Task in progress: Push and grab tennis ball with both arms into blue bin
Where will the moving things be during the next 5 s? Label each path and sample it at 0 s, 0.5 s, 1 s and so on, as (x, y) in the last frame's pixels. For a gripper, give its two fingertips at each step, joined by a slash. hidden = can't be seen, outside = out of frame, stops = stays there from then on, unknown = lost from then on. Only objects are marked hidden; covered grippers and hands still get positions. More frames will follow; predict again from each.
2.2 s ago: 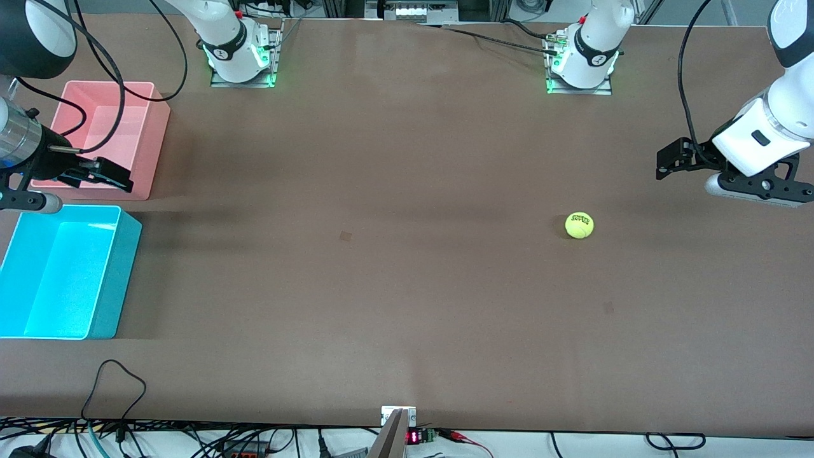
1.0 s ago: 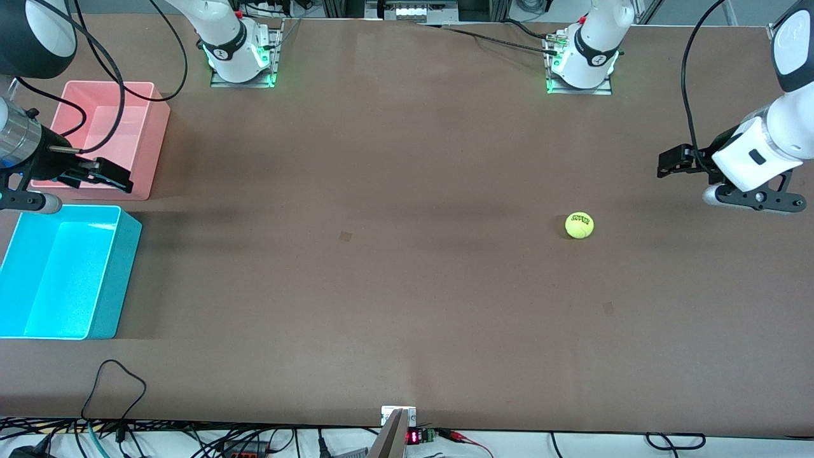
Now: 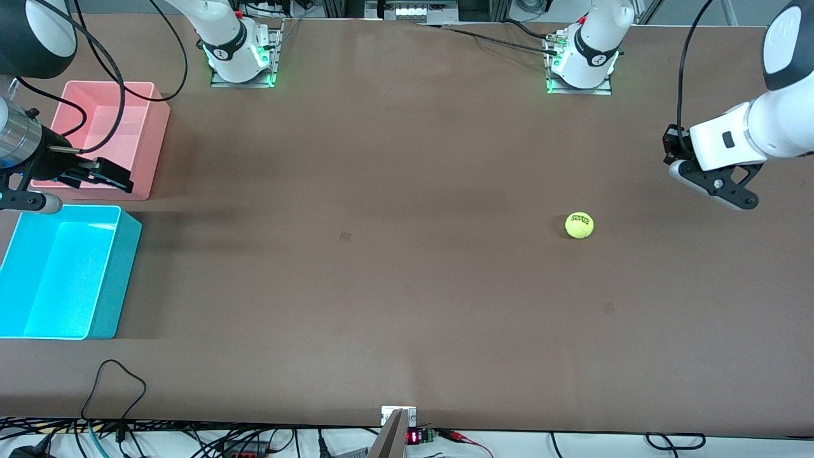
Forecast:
yellow tennis ball: (579, 225) (579, 225) (579, 225) (579, 225) (563, 226) (547, 227) (502, 226) (436, 223) (388, 222) (354, 221) (335, 215)
robot's left gripper: (668, 159)/(669, 159) (661, 191)/(661, 192) (639, 213)/(639, 214) (622, 217)/(622, 218) (622, 221)/(622, 221) (593, 224)/(593, 224) (538, 218)/(538, 218) (559, 221)/(560, 222) (619, 225)/(619, 225) (678, 210)/(680, 212) (677, 190)/(697, 217)
robot's right gripper: (81, 184)/(129, 188) (82, 184)/(129, 188) (82, 184)/(129, 188) (82, 184)/(129, 188) (82, 184)/(129, 188) (82, 184)/(129, 188) (82, 184)/(129, 188) (84, 184)/(131, 188) (85, 184)/(132, 188) (100, 184)/(147, 186) (130, 185)/(178, 183)

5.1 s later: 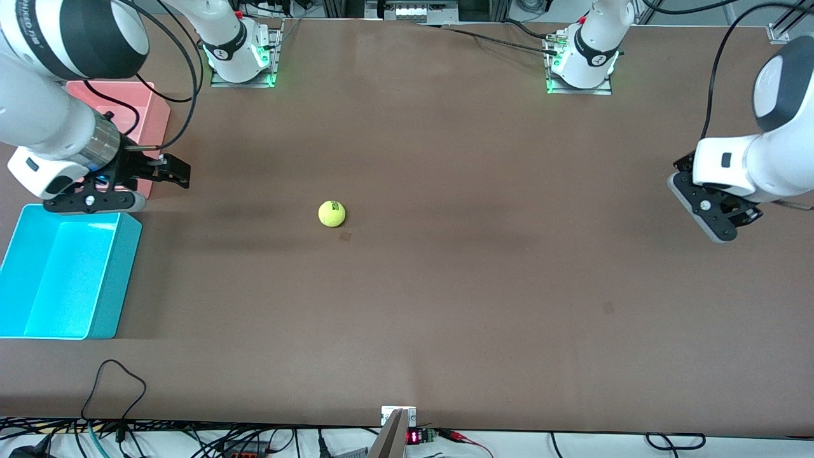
yellow tennis ball: (331, 214) (327, 218) (327, 219) (327, 219) (327, 219) (327, 219) (327, 219) (327, 219) (327, 219) (327, 219) (310, 221)
robot's left gripper: (678, 178)/(706, 211) (683, 158)/(726, 186) (679, 164)/(727, 170) (690, 170)/(738, 170) (689, 168)/(737, 166) stops
robot's right gripper: (138, 186)/(185, 184) (163, 189)/(208, 185) (248, 196)/(286, 195) (285, 202)/(321, 200) (314, 209)/(347, 208) (308, 221)/(341, 218) (307, 221)/(340, 219) (308, 221)/(340, 219) (311, 220)/(343, 217) (317, 222)/(340, 220) (311, 226)/(334, 224)

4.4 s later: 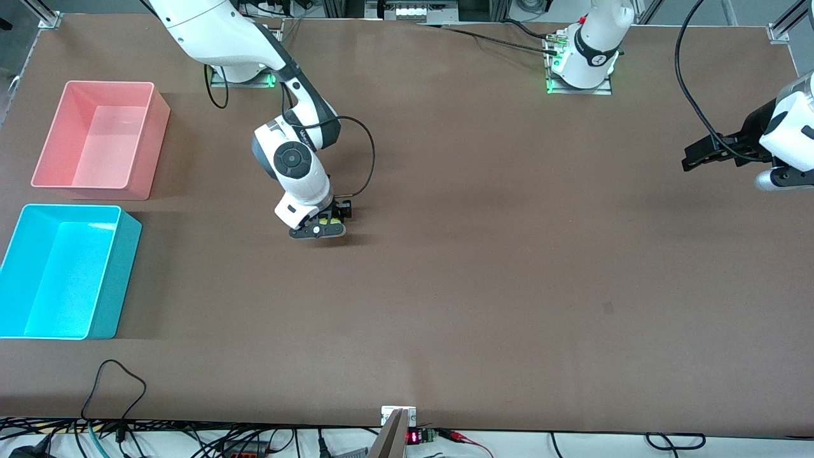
yellow tennis ball: (327, 219) (326, 221) (241, 221) (161, 217) (106, 202) (73, 189) (71, 210) (74, 222) (79, 225) stops
robot's right gripper: (317, 221)/(340, 219) (314, 225)/(337, 223) (250, 224)/(276, 224) (150, 218)/(177, 218) (92, 200)/(118, 200) (67, 190)/(92, 189) (62, 214)/(88, 213) (67, 224)/(92, 222) (72, 226)/(97, 224) (73, 228)/(98, 227) (64, 230)/(100, 228)

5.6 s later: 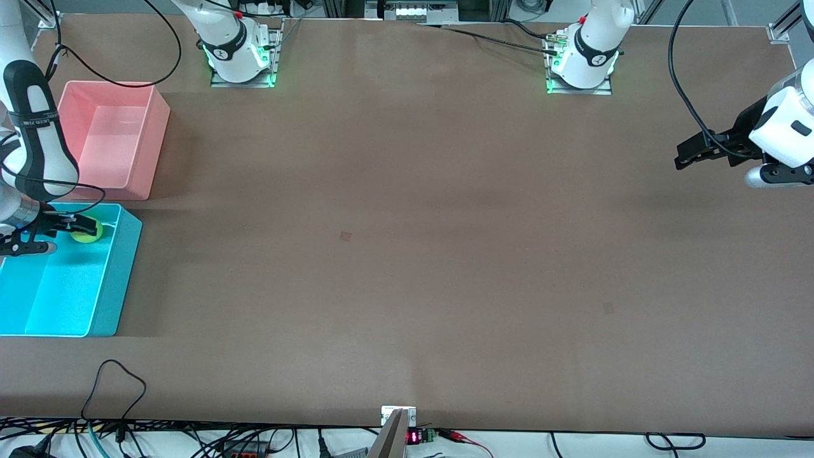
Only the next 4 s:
robot's right gripper: (57, 233)/(94, 232) (30, 236)/(71, 234) (6, 205)/(55, 198) (60, 160)/(113, 154) (63, 159)/(115, 153) (83, 166)/(134, 158) (84, 168)/(134, 163) (74, 166)/(125, 163) (76, 166)/(126, 163)

